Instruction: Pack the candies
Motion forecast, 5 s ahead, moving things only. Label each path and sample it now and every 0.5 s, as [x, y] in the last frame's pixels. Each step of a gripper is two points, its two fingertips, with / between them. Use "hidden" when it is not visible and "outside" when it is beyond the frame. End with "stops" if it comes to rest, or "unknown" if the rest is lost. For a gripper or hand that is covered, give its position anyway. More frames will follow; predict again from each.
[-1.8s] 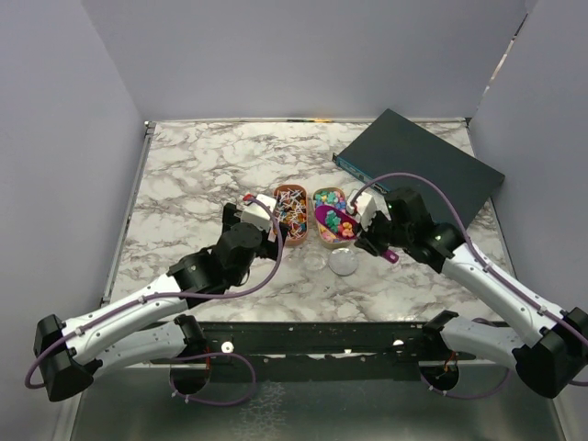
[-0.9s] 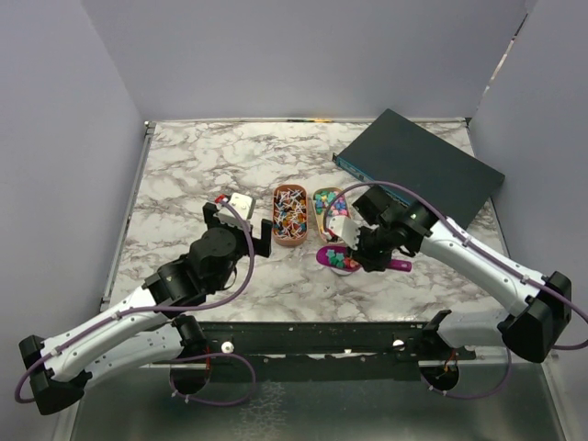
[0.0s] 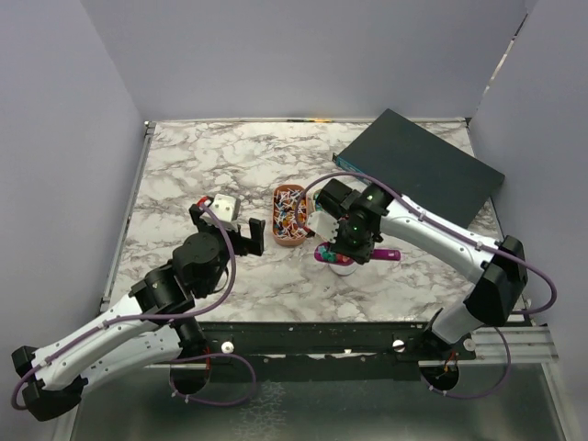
magenta plastic scoop: [350, 255] [348, 255] [344, 254] [340, 253] [337, 253] [335, 254] [336, 254] [342, 254] [337, 246] [336, 236] [342, 237]
robot's left gripper: [227, 211]/[264, 220] [222, 210]/[259, 219] [220, 210]/[258, 218] [218, 210]/[256, 217] [246, 215]/[280, 229] [274, 226]/[303, 245] [278, 228]/[307, 245] [285, 222]/[314, 238] [272, 219]/[303, 233] [250, 211]/[284, 223] [244, 219]/[278, 231]
robot's right gripper: [360, 261]/[362, 254] [360, 259]/[361, 252] [362, 254]/[363, 247] [358, 254]/[359, 247] [349, 260]/[351, 252] [344, 264]/[345, 256] [347, 263]/[349, 255] [350, 261]/[352, 252] [343, 254]/[345, 246] [337, 242]/[342, 236] [350, 246]/[356, 244]

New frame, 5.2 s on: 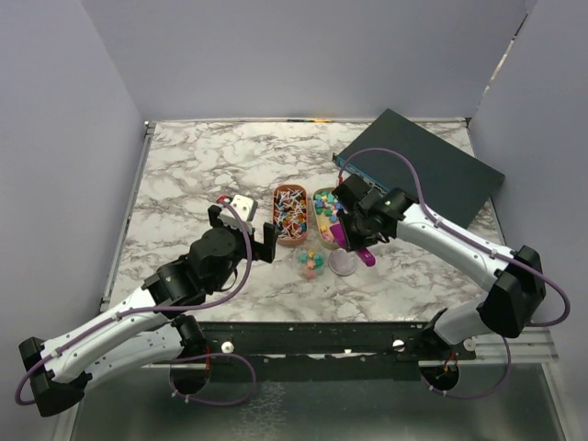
magenta plastic scoop: [346, 240] [342, 234] [340, 232] [336, 228] [335, 226] [335, 226] [337, 227] [339, 229] [343, 229] [345, 228] [340, 235]
robot's right gripper: [350, 248]/[356, 246] [345, 243]/[352, 242] [344, 243]/[350, 242] [340, 236]/[346, 235] [336, 231]/[342, 230] [335, 231]/[341, 229] [335, 230]/[341, 229] [340, 235]/[346, 234] [345, 236]/[351, 235] [348, 235]/[353, 232] [343, 247]/[346, 241]

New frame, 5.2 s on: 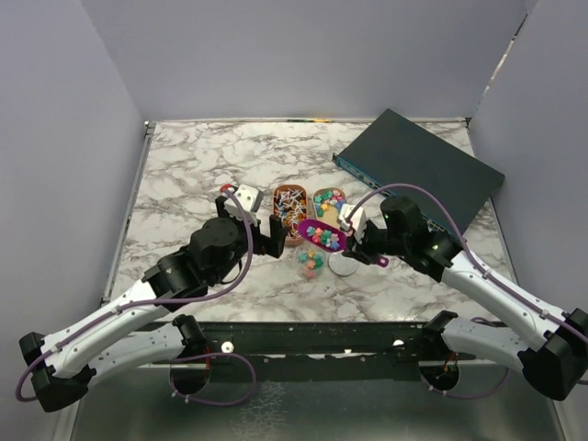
magenta plastic scoop: [335, 241] [333, 243] [337, 246] [338, 247] [339, 248] [347, 254] [351, 254] [349, 253] [347, 252] [345, 240] [336, 225]
robot's left gripper: [254, 213]/[288, 226] [270, 221]/[301, 236] [270, 221]/[302, 237] [273, 219]/[304, 234] [273, 220]/[304, 235] [257, 215]/[290, 229] [247, 223]/[280, 236] [243, 220]/[276, 234] [238, 219]/[273, 231] stops
robot's right gripper: [343, 251]/[345, 244] [340, 251]/[341, 244] [342, 253]/[343, 245] [341, 254]/[342, 246] [343, 256]/[344, 248] [353, 262]/[354, 255] [359, 257]/[360, 250] [355, 261]/[355, 254] [354, 257]/[355, 250] [356, 246]/[358, 239] [340, 229]/[344, 224]

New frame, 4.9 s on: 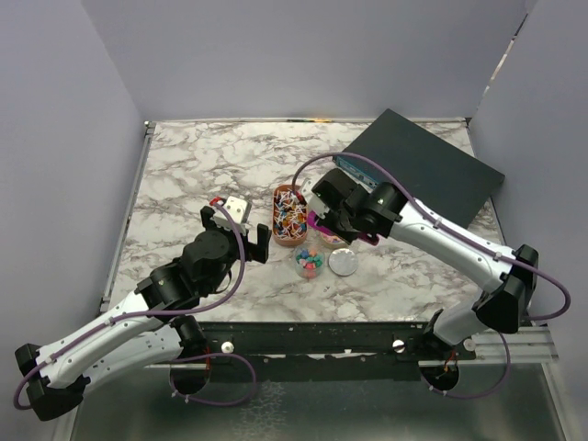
magenta plastic scoop: [337, 227] [341, 224] [347, 222] [353, 221] [357, 225] [359, 227] [357, 229] [347, 229] [335, 231] [331, 229] [329, 227]
orange tray of lollipops: [290, 214] [290, 214] [290, 214] [291, 214] [298, 213] [306, 212] stops
tan tray of star candies: [333, 217] [333, 217] [333, 217] [333, 217] [335, 216] [340, 215] [343, 214] stops
robot's left gripper: [235, 218]/[270, 230] [243, 223]/[278, 232] [240, 224]/[261, 223] [259, 221]/[259, 221] [272, 223]/[272, 223] [291, 227]/[291, 227] [290, 219]/[290, 219] [269, 199]/[279, 200] [243, 200]/[272, 207] [233, 203]/[266, 214] [231, 202]/[264, 213]
robot's right gripper: [342, 232]/[346, 226] [340, 222]/[346, 218] [350, 228]/[356, 225] [354, 229]/[361, 225] [360, 232]/[366, 228] [360, 235]/[366, 231] [359, 236]/[365, 233] [348, 237]/[354, 233] [338, 238]/[343, 234] [334, 237]/[339, 233] [332, 235]/[337, 232]

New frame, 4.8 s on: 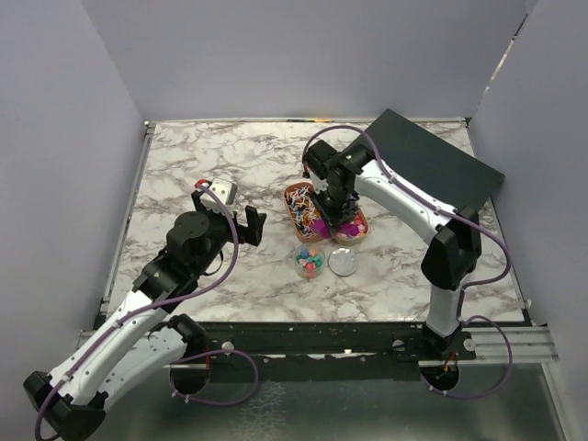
magenta plastic scoop: [331, 228] [327, 226] [322, 223] [316, 223] [310, 223] [308, 224] [313, 224] [319, 221] [330, 224] [338, 224] [345, 243]
robot's right gripper: [332, 235]/[338, 232] [330, 233]/[336, 230] [323, 231]/[329, 228] [318, 232]/[324, 229] [312, 228]/[318, 226] [311, 229]/[316, 227] [315, 230]/[321, 228] [319, 226]/[325, 224] [331, 234]/[337, 231] [345, 236]/[350, 232] [355, 256]/[358, 250]

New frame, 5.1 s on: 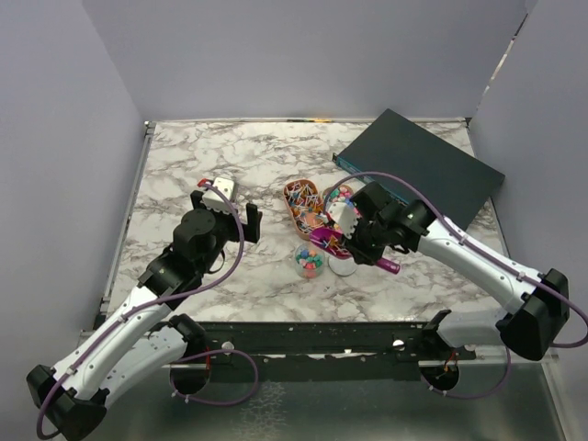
magenta plastic scoop: [346, 248] [345, 263] [349, 257] hidden hidden hidden hidden [317, 243] [317, 246] [328, 249] [328, 245]
robot's left gripper: [226, 203]/[261, 212] [224, 202]/[259, 211] [222, 202]/[257, 211] [219, 201]/[255, 209] [217, 201]/[253, 208] [216, 202]/[252, 208] [229, 204]/[263, 213] [257, 216]/[285, 229] [268, 223]/[294, 236] [271, 224]/[297, 234] [275, 219]/[300, 229]
robot's right gripper: [356, 260]/[359, 254] [358, 272]/[359, 265] [362, 263]/[363, 256] [362, 258]/[363, 251] [362, 252]/[362, 244] [361, 247]/[362, 239] [357, 253]/[359, 246] [336, 255]/[339, 248] [329, 256]/[332, 249] [333, 259]/[336, 251] [335, 255]/[338, 248]

